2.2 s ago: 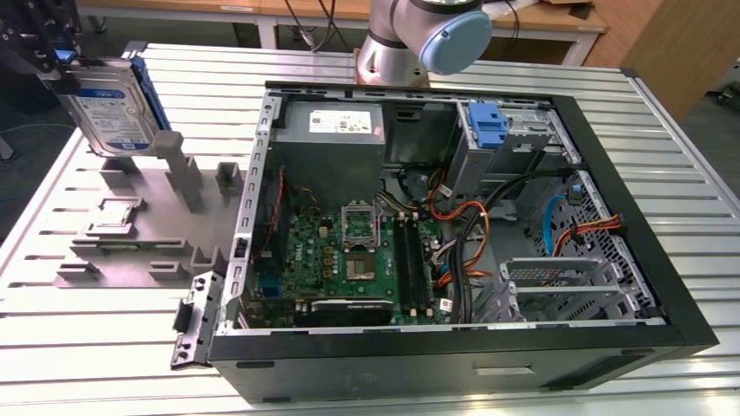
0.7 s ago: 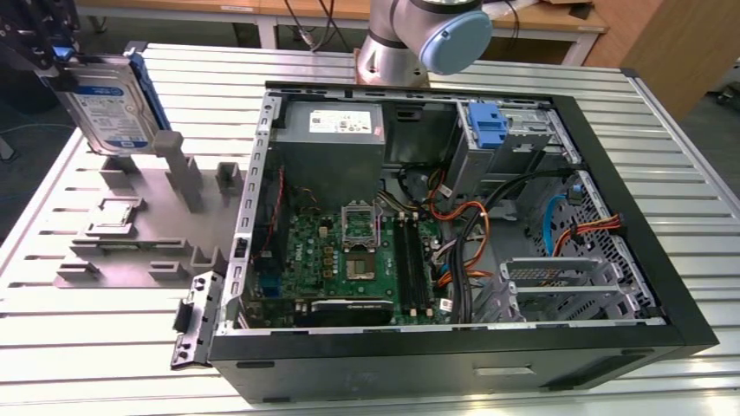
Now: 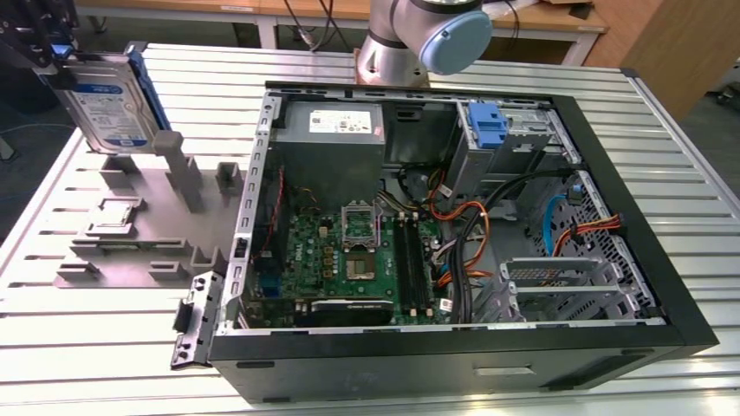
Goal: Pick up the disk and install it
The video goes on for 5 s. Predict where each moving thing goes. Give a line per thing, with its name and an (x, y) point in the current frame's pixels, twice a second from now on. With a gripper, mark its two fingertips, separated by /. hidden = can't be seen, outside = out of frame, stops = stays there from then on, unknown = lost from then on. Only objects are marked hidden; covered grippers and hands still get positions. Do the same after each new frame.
gripper: (78, 75)/(68, 89) (77, 73)/(66, 87) (76, 72)/(65, 85) (75, 70)/(64, 84) (74, 69)/(64, 83) (73, 67)/(63, 81) stops

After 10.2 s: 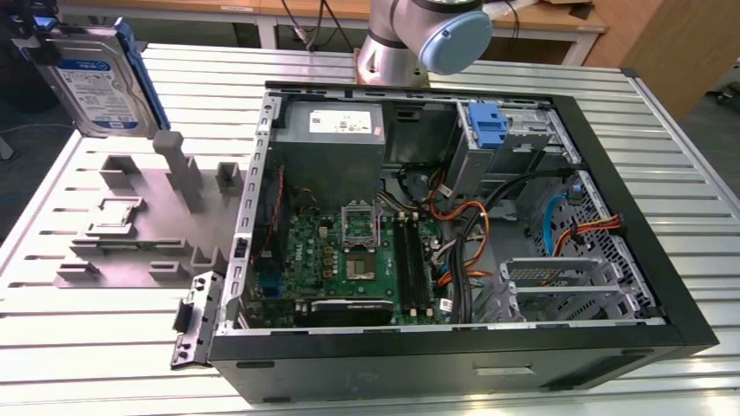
hard disk in blue caddy: (101, 81) (100, 79) (99, 78) (98, 76) (97, 75) (96, 74) (95, 73) (95, 71) stops
gripper: (64, 51)/(52, 65) (62, 49)/(51, 63) (61, 47)/(49, 61) (60, 46)/(49, 60) (59, 45)/(48, 58) (59, 43)/(47, 57) (58, 41)/(45, 55) (57, 40)/(45, 53) (56, 38)/(44, 52) stops

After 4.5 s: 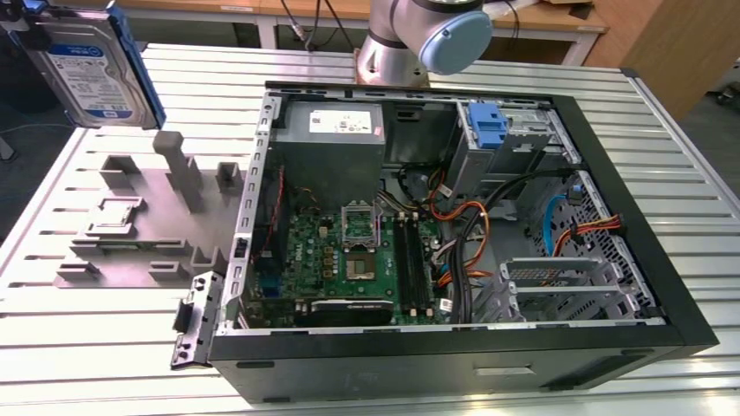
hard disk in blue caddy: (94, 68) (92, 66) (91, 64) (90, 63) (89, 61) (89, 60) (89, 60) stops
gripper: (55, 37)/(42, 50) (54, 35)/(41, 48) (52, 33)/(40, 46) (51, 31)/(38, 44) (50, 29)/(37, 42) (49, 27)/(36, 40) (48, 26)/(35, 39) (48, 25)/(35, 38) stops

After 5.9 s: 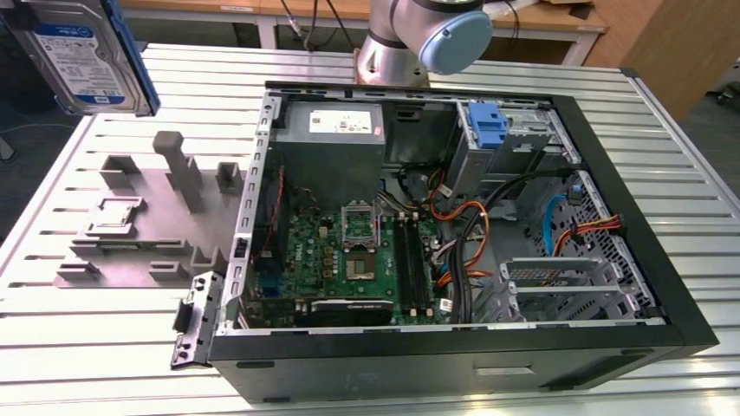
hard disk in blue caddy: (84, 52) (82, 49) (81, 47) (80, 45) (80, 44) (78, 42) (77, 38) (75, 35) (73, 32) (71, 29) (69, 25)
gripper: (43, 17)/(29, 30) (41, 14)/(27, 27) (39, 10)/(25, 23) (38, 8)/(24, 21) (38, 8)/(24, 21) (37, 8)/(23, 21) (35, 4)/(21, 17) outside/(17, 11) outside/(12, 3) outside outside

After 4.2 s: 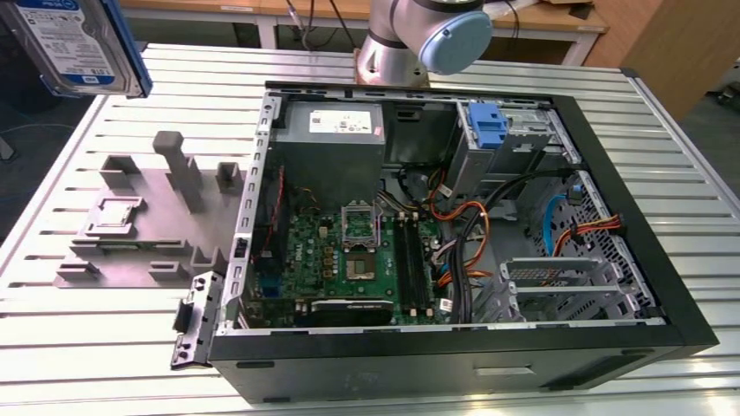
hard disk in blue caddy: (73, 31) (70, 27) (68, 23) (65, 19) (62, 15) (59, 10) stops
gripper: outside/(10, 1) outside outside outside outside outside outside outside outside outside outside

